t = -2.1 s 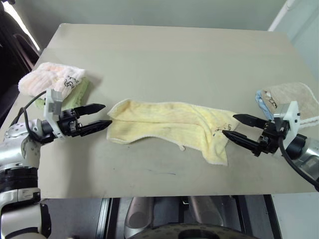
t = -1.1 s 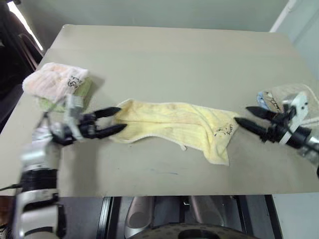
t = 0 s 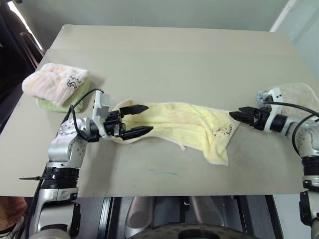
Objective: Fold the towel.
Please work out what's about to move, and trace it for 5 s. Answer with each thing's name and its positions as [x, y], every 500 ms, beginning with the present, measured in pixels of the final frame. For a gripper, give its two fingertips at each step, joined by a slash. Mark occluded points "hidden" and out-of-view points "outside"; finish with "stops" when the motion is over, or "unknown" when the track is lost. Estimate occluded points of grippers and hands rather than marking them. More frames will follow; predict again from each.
yellow towel: [175, 126] [176, 126] [176, 125] [175, 125] [172, 127] [171, 127] [171, 127] [171, 127] [171, 127] [179, 123] [187, 118]
left gripper: [149, 108]/[154, 127] [150, 108]/[155, 128] [151, 109]/[156, 130] [153, 110]/[158, 130] [156, 109]/[162, 129] [157, 108]/[163, 128] [158, 108]/[163, 127] [154, 111]/[160, 130] [153, 110]/[160, 129] [130, 88]/[141, 105] [106, 70]/[119, 83]
right gripper: [238, 109]/[229, 113] [234, 108]/[228, 111] [229, 106]/[225, 108] [215, 108]/[213, 109] [195, 120]/[191, 127] [193, 121]/[189, 133] [191, 118]/[188, 130] [183, 123]/[181, 135] [187, 128]/[184, 133] [205, 93]/[201, 97] [221, 70]/[217, 75]

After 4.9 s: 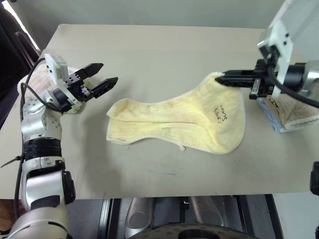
yellow towel: [185, 119] [191, 111] [193, 108] [193, 107] [194, 107] [183, 81] [179, 63] [175, 45] [169, 83] [169, 116] [165, 135]
left gripper: [104, 64]/[118, 78] [115, 93]/[124, 100] [119, 97]/[129, 103] [123, 98]/[134, 103] [124, 98]/[127, 99] [115, 51]/[118, 52] [104, 29]/[107, 29] [94, 6]/[96, 6] [95, 46]/[97, 47] [97, 94]/[99, 95] [91, 122]/[93, 123]
right gripper: [219, 75]/[215, 79] [229, 53]/[223, 59] [231, 48]/[226, 54] [233, 44]/[227, 50] [236, 47]/[231, 53] [251, 28]/[248, 31] [261, 20]/[258, 22] [272, 11]/[268, 12] [258, 76]/[255, 78] [254, 126]/[251, 127] [249, 151]/[246, 152]

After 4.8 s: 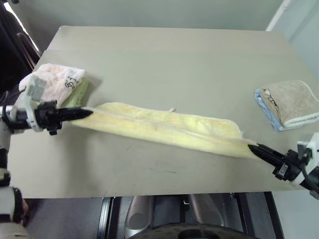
yellow towel: [167, 129] [163, 143] [160, 142] [161, 138] [161, 137] [161, 137] [162, 138] [163, 139] [165, 141] [168, 141] [168, 142]
left gripper: [92, 111]/[93, 112] [90, 139]/[92, 140] [89, 127]/[91, 128] [94, 117]/[96, 118] [96, 113]/[99, 117] [92, 106]/[99, 115] [111, 86]/[115, 101] [152, 115]/[151, 137] [163, 131]/[164, 152] [170, 130]/[171, 154] [170, 129]/[171, 153]
right gripper: [251, 144]/[248, 145] [246, 161]/[243, 162] [245, 146]/[242, 147] [244, 133]/[240, 134] [240, 130]/[235, 133] [241, 124]/[230, 134] [249, 127]/[240, 130] [247, 145]/[245, 139] [239, 167]/[239, 157] [241, 165]/[239, 153] [240, 165]/[239, 153]

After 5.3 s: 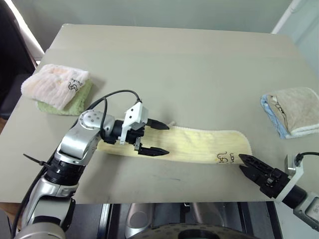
yellow towel: [168, 142] [167, 140] [178, 142] [191, 144] [200, 146] [190, 146] [179, 146] [172, 146] stops
left gripper: [169, 128]/[169, 152] [167, 131]/[167, 155] [169, 129]/[168, 153] [171, 127]/[170, 151] [172, 125]/[172, 149] [172, 125]/[172, 148] [172, 125]/[172, 148] [174, 124]/[174, 145] [185, 119]/[186, 132] [196, 115]/[197, 120] [201, 124]/[202, 126]
right gripper: [239, 166]/[239, 155] [238, 162]/[237, 151] [253, 159]/[252, 152] [272, 155]/[270, 150] [282, 148]/[280, 144] [252, 153]/[249, 151] [222, 157]/[219, 157] [204, 158]/[201, 159] [210, 143]/[209, 143] [217, 128]/[216, 127] [216, 125]/[214, 124]

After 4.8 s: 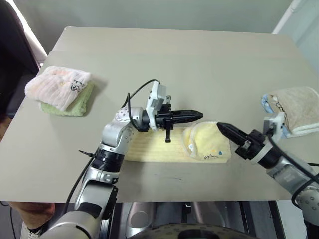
yellow towel: [173, 144] [173, 144] [173, 145] [171, 146] [170, 147] [169, 146] [166, 146] [162, 146] [162, 145] stops
left gripper: [202, 114]/[203, 116] [199, 140]/[200, 141] [185, 132]/[186, 136] [168, 115]/[170, 125] [144, 108]/[148, 117] [132, 107]/[138, 115] [107, 128]/[112, 137] [90, 149]/[95, 154] [99, 158]/[103, 152] [105, 158]/[110, 148] [108, 160]/[114, 152]
right gripper: [218, 125]/[216, 123] [212, 126]/[211, 125] [209, 126]/[207, 125] [206, 124]/[205, 125] [200, 127]/[198, 128] [196, 129]/[194, 130] [191, 127]/[188, 133] [188, 121]/[183, 137] [188, 115]/[181, 135] [191, 114]/[182, 134] [194, 111]/[184, 131]

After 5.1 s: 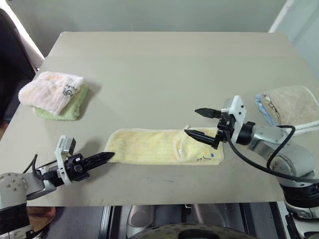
yellow towel: [164, 146] [162, 144] [180, 141] [186, 142] [191, 142] [198, 144] [199, 144] [200, 144] [200, 143] stops
left gripper: [108, 160]/[115, 153] [111, 153]/[114, 151] [161, 122]/[163, 121] [172, 133]/[174, 133] [192, 137]/[194, 137] [213, 148]/[215, 148] [220, 153]/[223, 153] [217, 136]/[223, 142] [195, 86]/[205, 105] [174, 104]/[183, 126] [182, 121]/[185, 141]
right gripper: [195, 111]/[184, 130] [202, 110]/[190, 129] [208, 113]/[197, 132] [222, 113]/[208, 131] [226, 113]/[210, 130] [232, 112]/[215, 128] [235, 114]/[218, 130] [235, 113]/[219, 129] [234, 110]/[220, 122] [216, 126]/[214, 127] [196, 133]/[194, 134]

